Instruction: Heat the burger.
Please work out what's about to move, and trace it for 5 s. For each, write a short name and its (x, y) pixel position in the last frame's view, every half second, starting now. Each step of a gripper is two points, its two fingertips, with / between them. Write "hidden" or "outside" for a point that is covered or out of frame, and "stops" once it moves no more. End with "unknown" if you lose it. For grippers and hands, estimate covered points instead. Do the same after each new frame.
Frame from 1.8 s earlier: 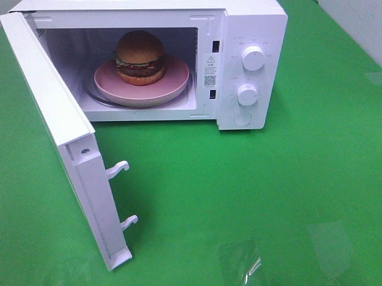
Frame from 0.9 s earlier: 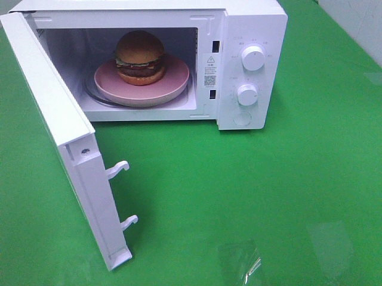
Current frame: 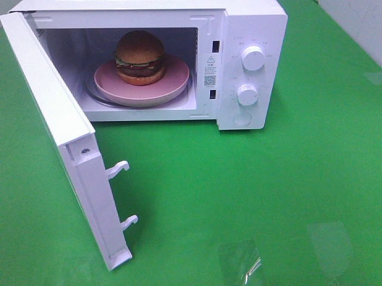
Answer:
white microwave door: (61, 131) (61, 131) (61, 131) (61, 131) (61, 131) (61, 131) (61, 131) (61, 131) (61, 131) (98, 111) (119, 83)
left gripper: outside outside outside outside outside outside outside outside (1, 107)/(2, 112) (58, 94)/(60, 101) (109, 79)/(110, 85)

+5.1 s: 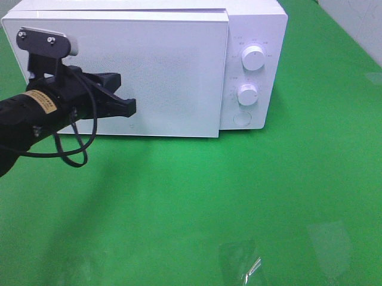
left gripper: (119, 76)/(120, 82) (167, 66)/(168, 71) (176, 74)/(178, 79) (185, 82)/(187, 87) outside outside outside outside outside outside outside

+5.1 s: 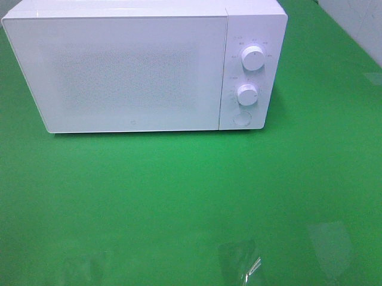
right gripper: outside outside outside outside outside outside outside (359, 58)/(364, 48) (348, 59)/(364, 55) (321, 66)/(356, 69) (272, 90)/(315, 94)

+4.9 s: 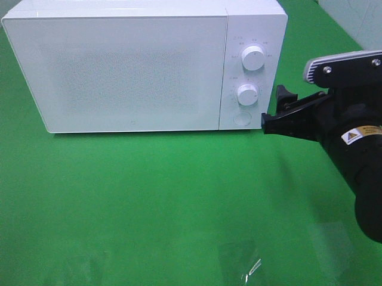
right gripper: (279, 89)/(322, 94) (242, 94)/(284, 95) (230, 92)/(271, 94) (224, 92)/(263, 94) (224, 92)/(263, 94) (237, 93)/(257, 95) (241, 89)/(252, 100) (246, 85)/(246, 104) (245, 84)/(246, 106) (244, 82)/(250, 110) (243, 91)/(256, 97)

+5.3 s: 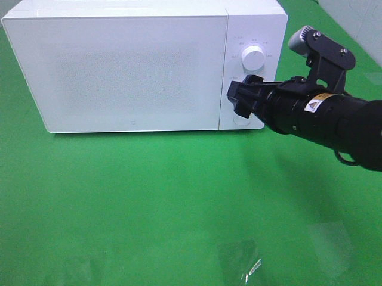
right gripper: (240, 108)/(253, 80) (250, 125)/(253, 118) (319, 168)/(316, 157) outside outside outside outside outside outside outside (365, 43)/(370, 31)

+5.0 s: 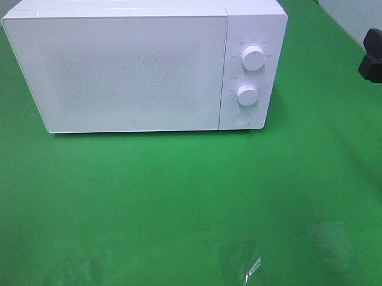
right gripper: (365, 43)/(370, 31) (325, 70)/(330, 60) (285, 97)/(289, 89) (255, 117)/(259, 113) (267, 110)/(270, 114) (268, 125)/(270, 131) (260, 140)/(262, 146) (255, 132)/(256, 137) (254, 120)/(254, 125) (250, 117)/(250, 122) (245, 116)/(245, 121)

